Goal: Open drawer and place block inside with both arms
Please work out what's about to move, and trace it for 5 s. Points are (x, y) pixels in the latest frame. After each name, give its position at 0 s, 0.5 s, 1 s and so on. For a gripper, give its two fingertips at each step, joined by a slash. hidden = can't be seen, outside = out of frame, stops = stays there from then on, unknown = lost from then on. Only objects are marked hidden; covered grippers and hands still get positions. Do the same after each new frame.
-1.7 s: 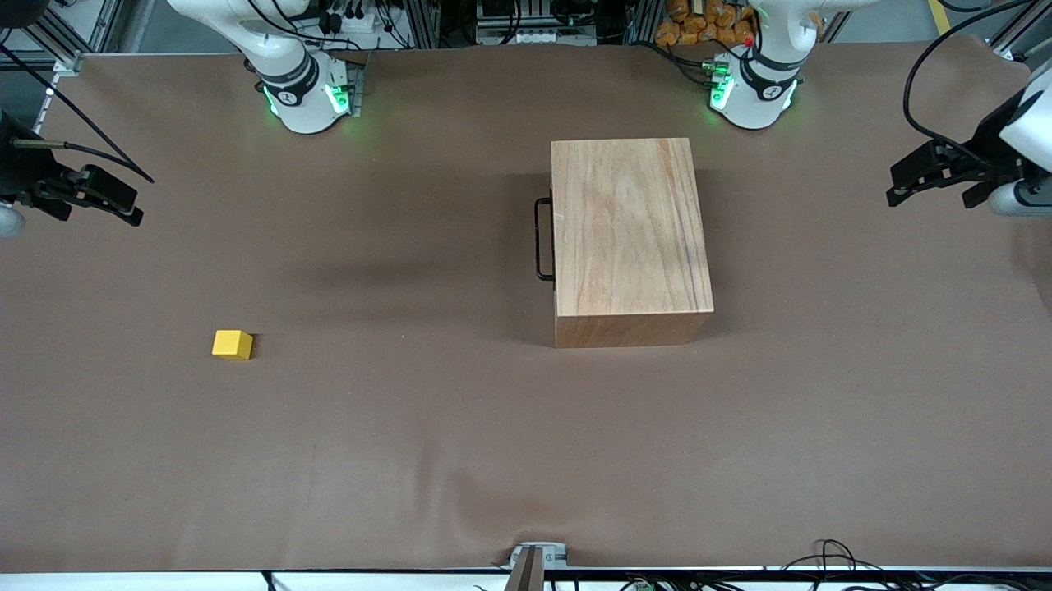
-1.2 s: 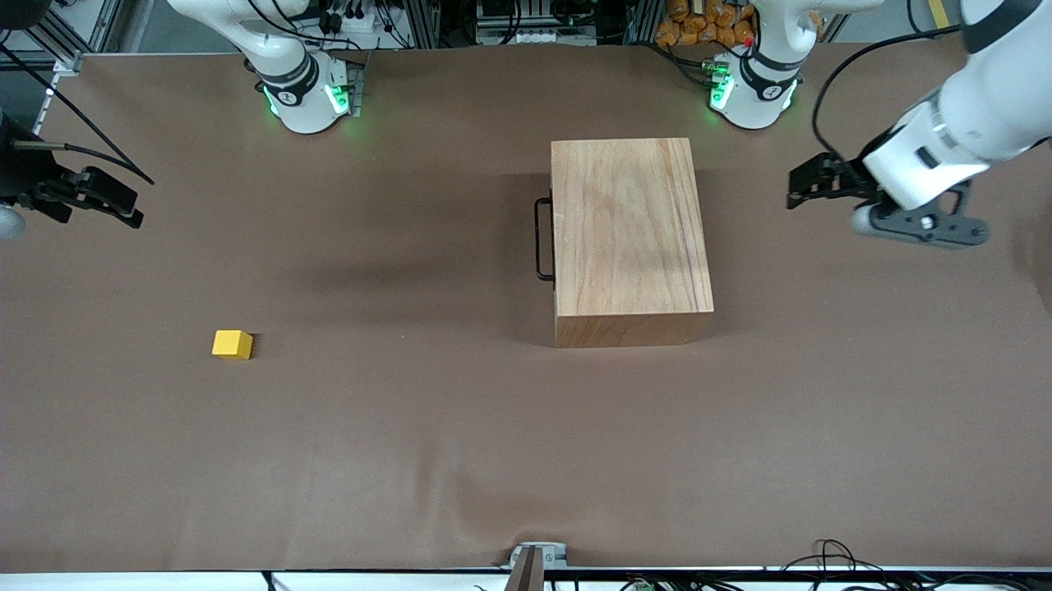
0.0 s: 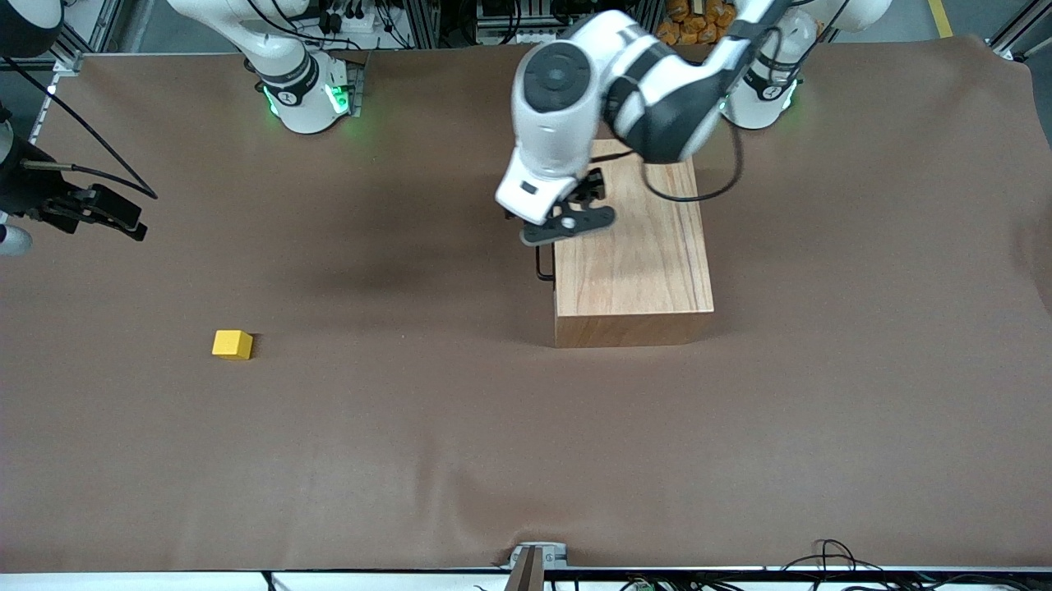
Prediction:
wooden drawer with black handle: (621, 240) (621, 240) (621, 240) (621, 240) (621, 240) (620, 240) (615, 240) (598, 240) (586, 240) (579, 240) (568, 240)
robot's left gripper: (525, 218)/(578, 206) (498, 227)/(545, 215) (495, 235)/(541, 223) (493, 241)/(538, 228) (496, 244)/(540, 233) (495, 249)/(539, 239) (482, 255)/(527, 248) (467, 251)/(512, 245) (455, 242)/(500, 237) (446, 241)/(491, 238) (437, 239)/(482, 238)
robot's right gripper: (79, 228)/(142, 234) (88, 218)/(150, 224) (93, 215)/(155, 219) (91, 225)/(152, 231) (98, 235)/(158, 240) (101, 236)/(160, 242) (103, 240)/(161, 245) (101, 241)/(159, 247) (103, 242)/(160, 247) (103, 242)/(160, 247) (111, 253)/(167, 258)

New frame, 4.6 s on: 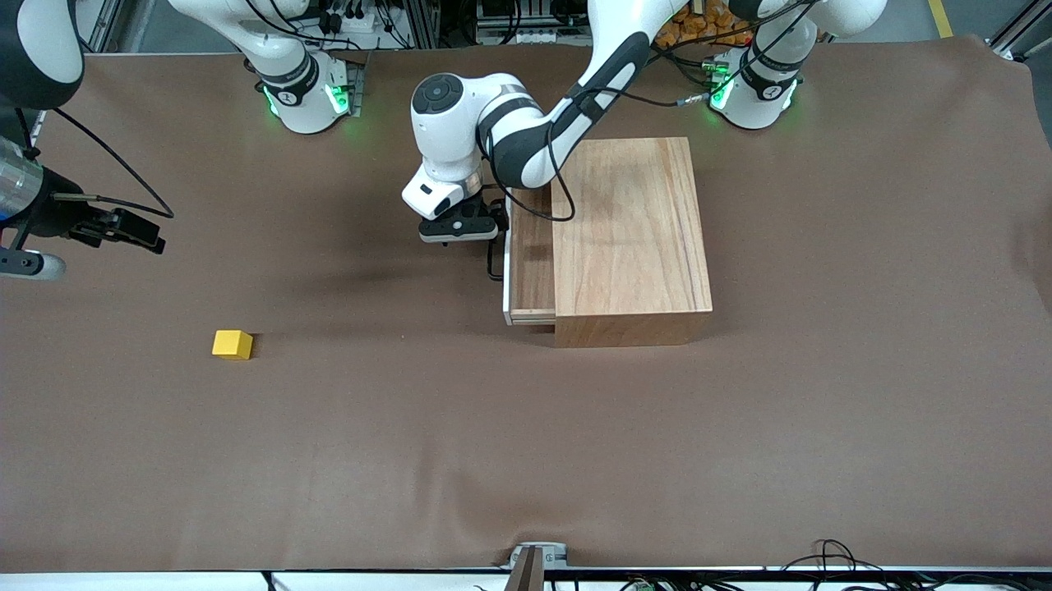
yellow block: (233, 345) (233, 345) (233, 345) (233, 345) (233, 345) (233, 345) (232, 346) (227, 348) (194, 359) (176, 363) (221, 343)
wooden drawer with black handle: (577, 240) (565, 240) (554, 240) (544, 240) stops
robot's left gripper: (445, 241)/(490, 238) (434, 239)/(480, 238) (423, 236)/(469, 237) (412, 233)/(458, 236) (411, 232)/(457, 236) (411, 230)/(457, 233) (415, 207)/(461, 208) (430, 209)/(481, 207) (482, 230)/(538, 227) (559, 271)/(619, 272) (682, 294)/(745, 300)
robot's right gripper: (103, 242)/(160, 247) (116, 263)/(171, 267) (152, 298)/(202, 301) (179, 335)/(225, 334) (189, 342)/(232, 340) (211, 341)/(251, 340) (218, 347)/(251, 343) (224, 349)/(247, 347) (185, 360)/(210, 355) (151, 377)/(178, 366) (214, 349)/(242, 334)

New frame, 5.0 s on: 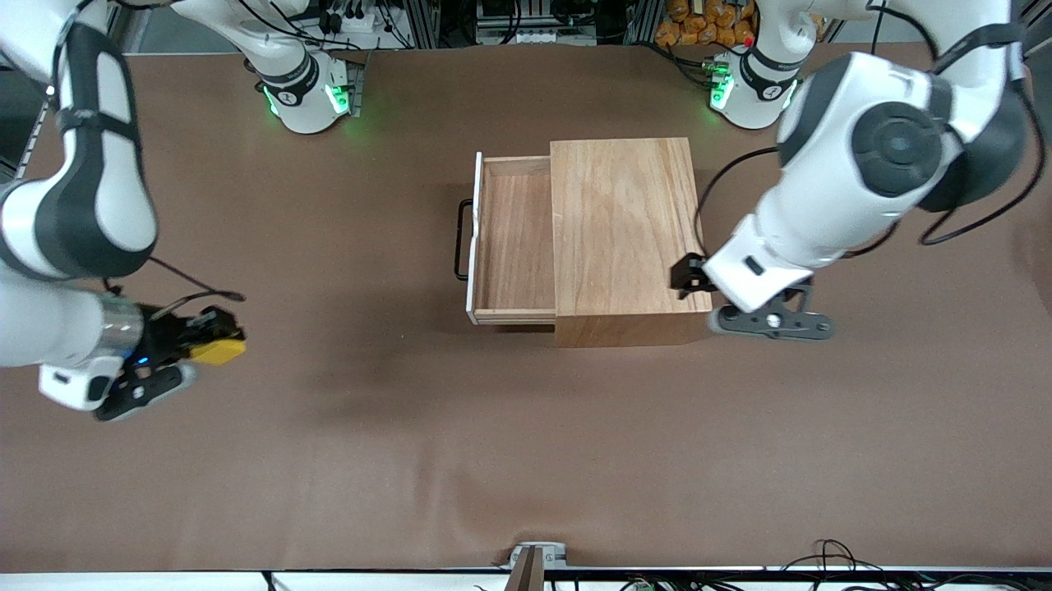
yellow block: (217, 345) (333, 283) (439, 248) (476, 239) (510, 231) stops
robot's left gripper: (679, 294)/(741, 300) (785, 271)/(851, 281) (846, 190)/(918, 197) (901, 168)/(973, 169) (893, 166)/(965, 168) (891, 172)/(964, 174) (954, 194)/(1023, 188) (935, 193)/(1005, 190) stops
robot's right gripper: (210, 352)/(238, 337) (331, 284)/(358, 267) (425, 246)/(454, 234) (489, 232)/(517, 226) (501, 229)/(528, 226) (500, 235)/(527, 232) (490, 234)/(536, 229) (459, 223)/(509, 222) (404, 236)/(456, 238) (313, 257)/(366, 255) (193, 251)/(249, 247)

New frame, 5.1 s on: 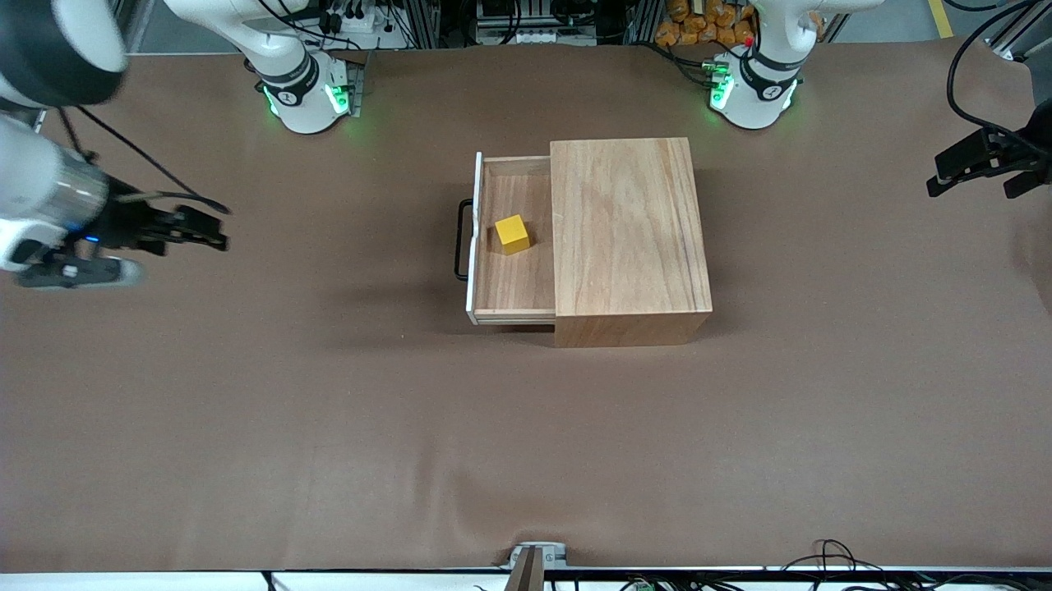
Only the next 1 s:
robot's right gripper: (174, 249)/(231, 245) (52, 196)/(117, 191) (30, 172)/(97, 170)

